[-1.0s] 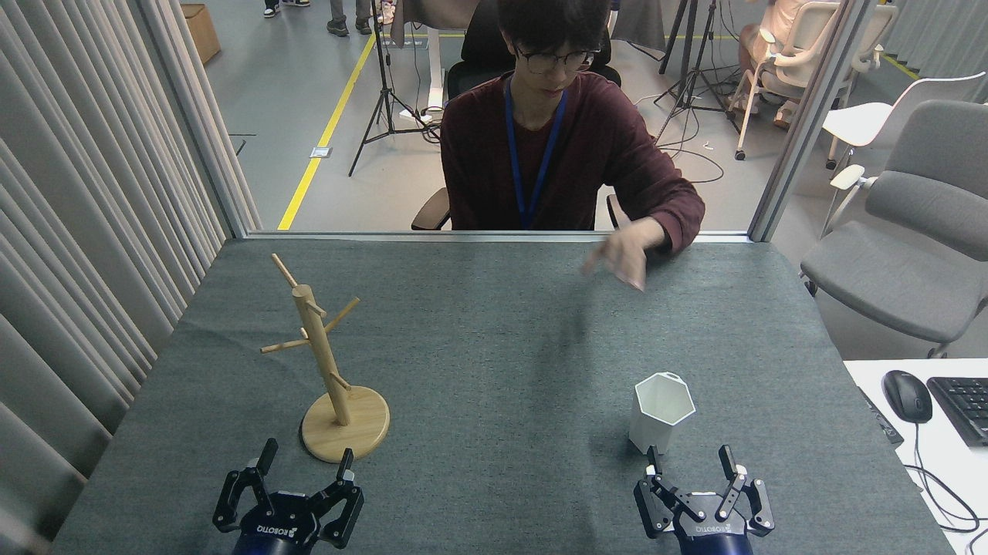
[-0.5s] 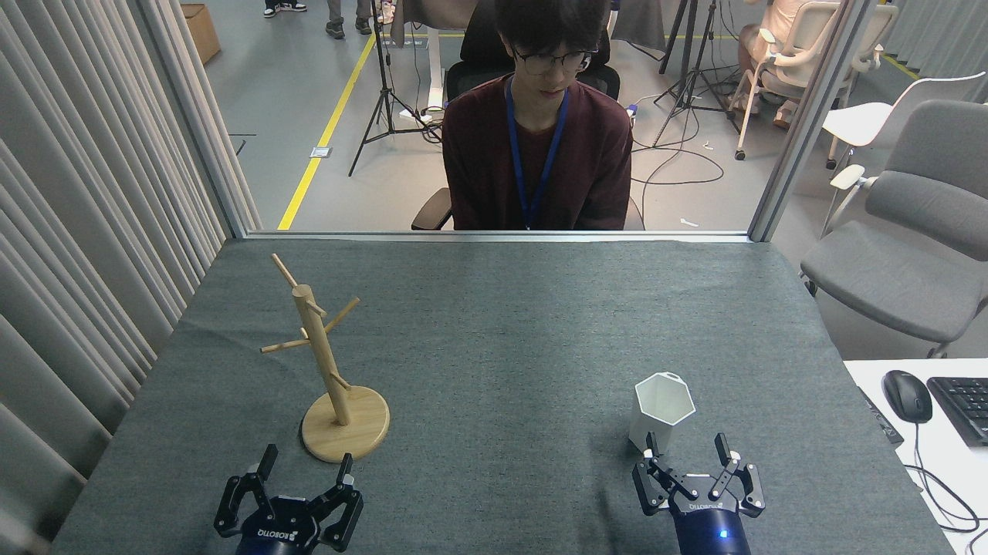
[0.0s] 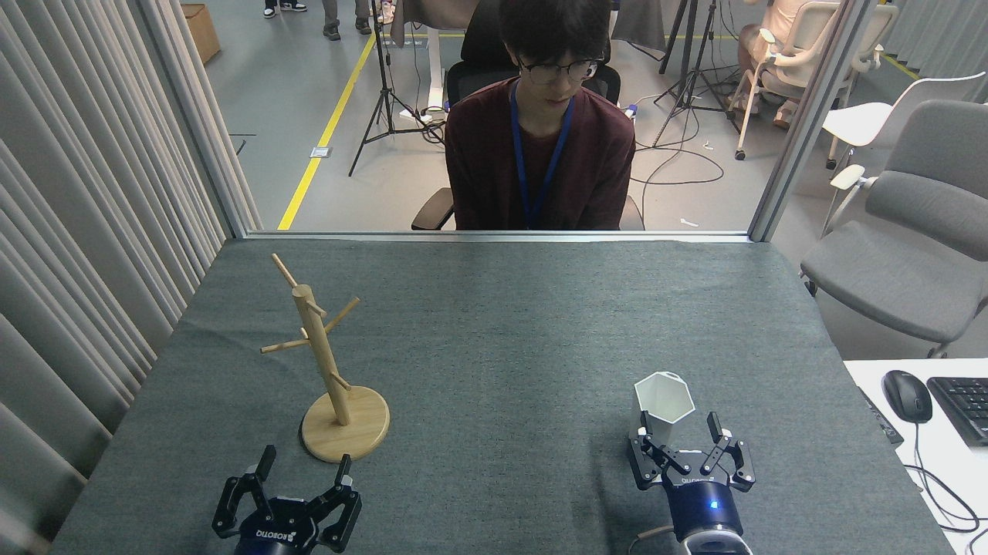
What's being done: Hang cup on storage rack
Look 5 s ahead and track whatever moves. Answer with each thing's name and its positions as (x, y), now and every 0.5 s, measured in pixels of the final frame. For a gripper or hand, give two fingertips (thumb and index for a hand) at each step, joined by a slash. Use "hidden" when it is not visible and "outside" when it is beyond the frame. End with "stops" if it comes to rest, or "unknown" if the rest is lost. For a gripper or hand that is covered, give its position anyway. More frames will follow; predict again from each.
white hexagonal cup: (661, 413) (661, 413) (659, 405) (637, 390) (536, 387) (489, 412) (469, 430) (461, 427) (444, 434) (292, 420) (254, 397)
robot's left gripper: (277, 446)/(346, 452) (276, 444)/(346, 451) (277, 441)/(346, 448) (336, 441)/(400, 456) (442, 427)/(500, 461) (450, 424)/(509, 458) (460, 419)/(501, 444) (459, 415)/(495, 436) (443, 423)/(481, 443) (283, 410)/(329, 417) (216, 382)/(263, 392)
robot's right gripper: (707, 412)/(646, 413) (694, 407)/(634, 409) (671, 399)/(636, 400) (657, 374)/(620, 378) (545, 379)/(505, 393) (499, 401)/(459, 418) (482, 426)/(441, 445) (500, 411)/(429, 441) (654, 369)/(589, 364) (674, 417)/(609, 419) (674, 414)/(608, 417)

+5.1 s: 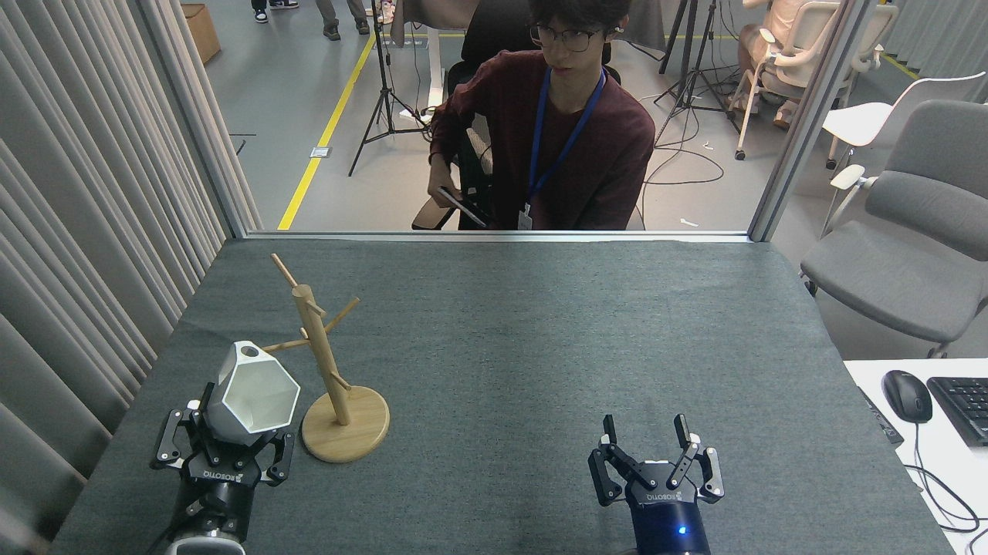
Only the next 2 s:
white hexagonal cup: (252, 393) (266, 382) (281, 379) (301, 381) (301, 382)
smartphone: (462, 207) (405, 229) (386, 224) (384, 205) (389, 196)
hand on the left: (459, 197)/(443, 205) (417, 225)/(388, 227) (406, 221)/(372, 221) (394, 204)/(369, 195) (397, 195)/(373, 184)
robot's left gripper: (220, 378)/(266, 388) (236, 368)/(279, 381) (246, 364)/(310, 384) (214, 408)/(283, 420) (215, 449)/(288, 455)

